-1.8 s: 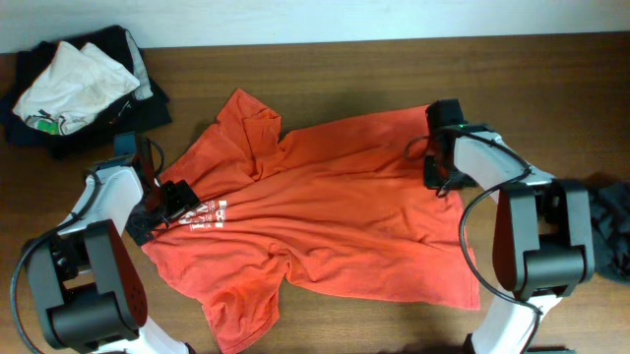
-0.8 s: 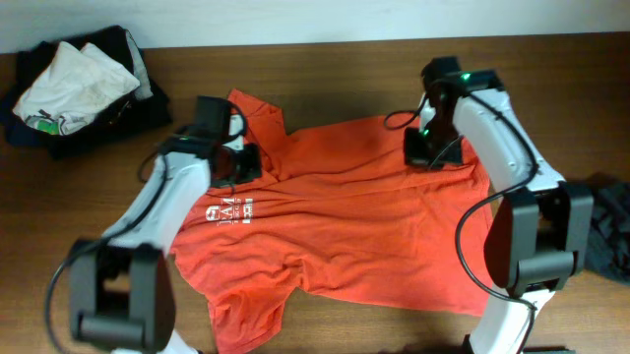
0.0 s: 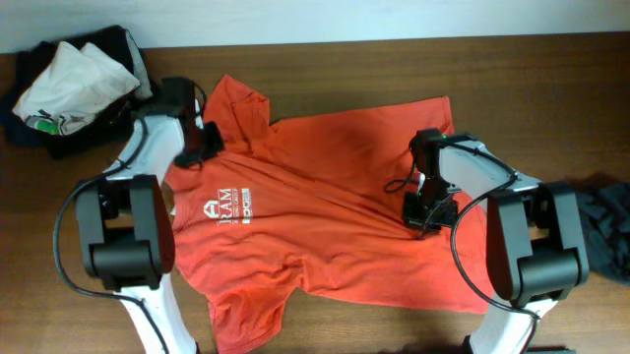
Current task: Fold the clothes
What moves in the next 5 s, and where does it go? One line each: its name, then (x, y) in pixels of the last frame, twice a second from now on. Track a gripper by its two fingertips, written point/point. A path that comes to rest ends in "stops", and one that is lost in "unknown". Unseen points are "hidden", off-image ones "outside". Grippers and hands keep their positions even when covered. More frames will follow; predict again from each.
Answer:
orange t-shirt: (326, 211) (326, 211) (326, 211) (345, 209) (346, 205) (346, 205) (331, 202) (326, 202) (333, 200) stops
robot's left gripper: (209, 152)/(212, 150) (239, 204)/(239, 204) (254, 263)/(254, 263) (253, 261)/(254, 260) (238, 165)/(256, 162) (226, 170)/(240, 167) (185, 172)/(193, 168) (158, 175)/(201, 158) (180, 193)/(228, 179) (175, 266)/(229, 248) (214, 318)/(263, 303)
robot's right gripper: (421, 239)/(421, 239) (432, 129)/(433, 129) (418, 140)/(418, 140) (470, 138)/(484, 141) (488, 66)/(511, 76) (434, 207)/(458, 211) (427, 222)/(452, 227) (446, 220)/(446, 220) (468, 208)/(468, 208) (497, 171)/(527, 192) (505, 219)/(553, 244)

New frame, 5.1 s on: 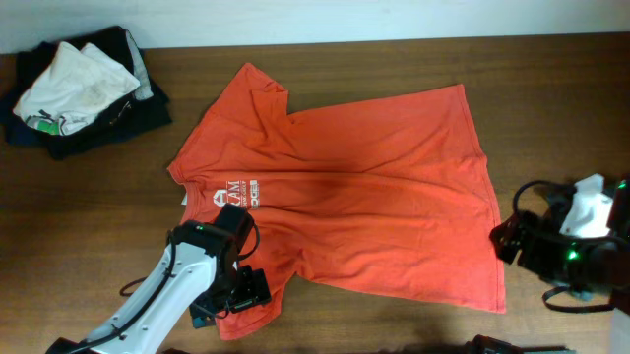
orange t-shirt: (335, 200) (335, 200) (336, 199) (336, 197) (337, 196) (338, 196) (338, 196) (338, 193) (340, 190) (338, 176) (338, 170)
robot's left gripper: (216, 322)/(262, 305) (222, 320)/(255, 305) (244, 313)/(244, 313) (233, 297)/(233, 297) (233, 297)/(233, 297) (233, 297)/(233, 297) (232, 298)/(232, 298) (229, 301)/(229, 301) (232, 257)/(232, 257) (218, 208)/(218, 208) (213, 194)/(213, 194)
robot's right gripper: (491, 236)/(536, 259) (471, 261)/(513, 281) (471, 245)/(514, 267) (495, 252)/(530, 295) (486, 279)/(507, 325) (494, 287)/(502, 304) (495, 281)/(515, 321) (486, 299)/(492, 314) (522, 277)/(523, 278) (507, 227)/(507, 228) (495, 185)/(495, 186)

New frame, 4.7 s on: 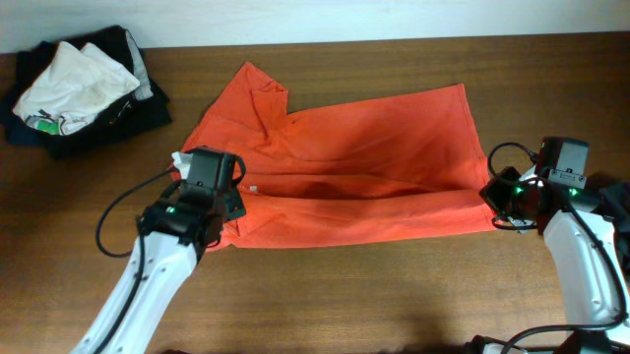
orange t-shirt: (337, 170) (339, 170) (342, 170) (345, 170) (345, 170) (345, 170) (345, 170) (345, 170) (345, 170) (328, 183) (311, 196)
robot's left gripper: (215, 199)/(215, 199) (186, 202)/(223, 187) (177, 235)/(226, 221) (182, 239)/(229, 225) (183, 242)/(230, 227) (182, 244)/(230, 230) (183, 244)/(231, 230) (183, 248)/(231, 234) (202, 243)/(221, 238) (204, 249)/(204, 249) (168, 275)/(168, 275)
robot's right gripper: (489, 195)/(489, 196) (485, 179)/(504, 196) (498, 168)/(539, 200) (472, 174)/(510, 201) (455, 154)/(489, 177) (462, 154)/(499, 178) (462, 167)/(498, 196) (468, 179)/(504, 211) (465, 217)/(493, 239) (483, 230)/(484, 230) (515, 245)/(515, 245)

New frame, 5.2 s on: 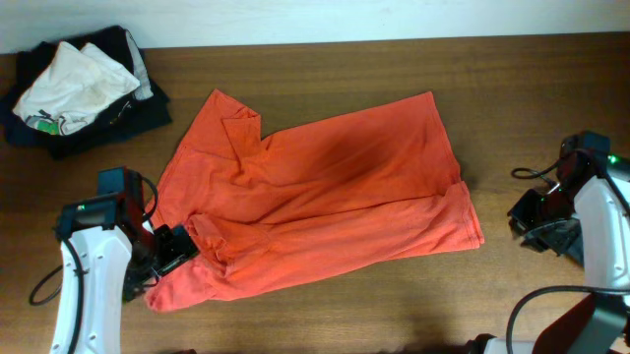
orange t-shirt: (306, 200) (306, 200) (306, 200) (306, 201) (306, 202) (307, 202) (315, 214) (322, 228) (324, 242) stops
robot's left gripper: (148, 290)/(190, 261) (133, 137)/(177, 119) (189, 136)/(225, 133) (204, 141)/(204, 141) (208, 151)/(208, 151) (208, 152)/(208, 152) (227, 167)/(227, 167) (189, 216)/(189, 216) (195, 262)/(200, 260) (195, 250)/(199, 249) (237, 244)/(237, 244)
robot's right gripper: (515, 238)/(521, 243) (427, 136)/(472, 144) (388, 180)/(432, 181) (392, 146)/(437, 146) (387, 103)/(426, 99) (415, 105)/(432, 104) (457, 130)/(458, 130) (488, 150)/(489, 150) (505, 174)/(514, 177) (485, 166)/(534, 182) (450, 212)/(450, 213)

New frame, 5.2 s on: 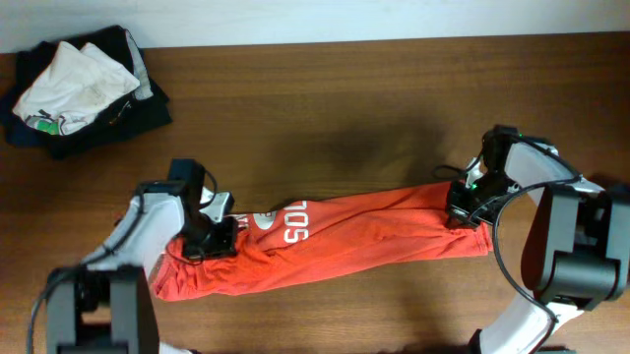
orange t-shirt: (322, 241) (317, 246) (304, 246) (305, 245) (313, 244) (297, 245) (291, 246) (291, 245) (293, 245) (298, 244) (304, 243)
robot's left gripper: (235, 254)/(235, 254) (182, 243)/(182, 243) (166, 213)/(208, 191) (175, 210)/(217, 191) (175, 211)/(217, 192) (175, 212)/(218, 193) (174, 212)/(217, 193) (178, 225)/(220, 206) (172, 231)/(216, 214) (192, 270)/(233, 253) (217, 258)/(217, 258)
robot's right gripper: (449, 227)/(449, 227) (478, 230)/(487, 235) (441, 215)/(483, 231) (441, 242)/(442, 243) (482, 208)/(483, 209) (362, 221)/(363, 221) (322, 239)/(359, 236) (345, 255)/(350, 255) (322, 272)/(326, 271) (438, 202)/(488, 218) (435, 201)/(484, 218)

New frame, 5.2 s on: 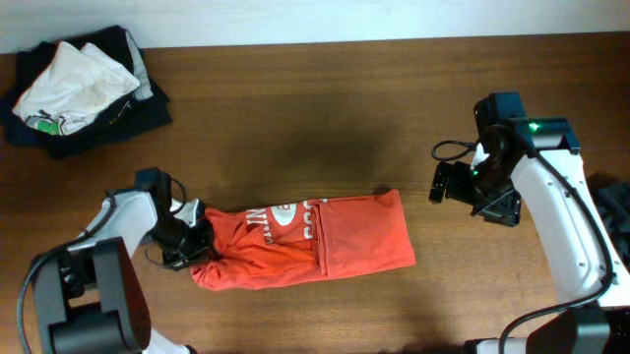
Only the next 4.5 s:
orange t-shirt: (306, 243) (322, 239) (332, 239) (334, 239) (335, 239) (337, 241) (344, 246) (348, 249) stops
robot's left gripper: (217, 261)/(217, 260) (249, 229)/(250, 229) (341, 223)/(342, 223) (320, 207)/(366, 212) (318, 225)/(358, 228) (364, 254)/(364, 254) (392, 280)/(404, 284) (353, 239)/(354, 239) (386, 249)/(386, 249) (393, 276)/(393, 276)

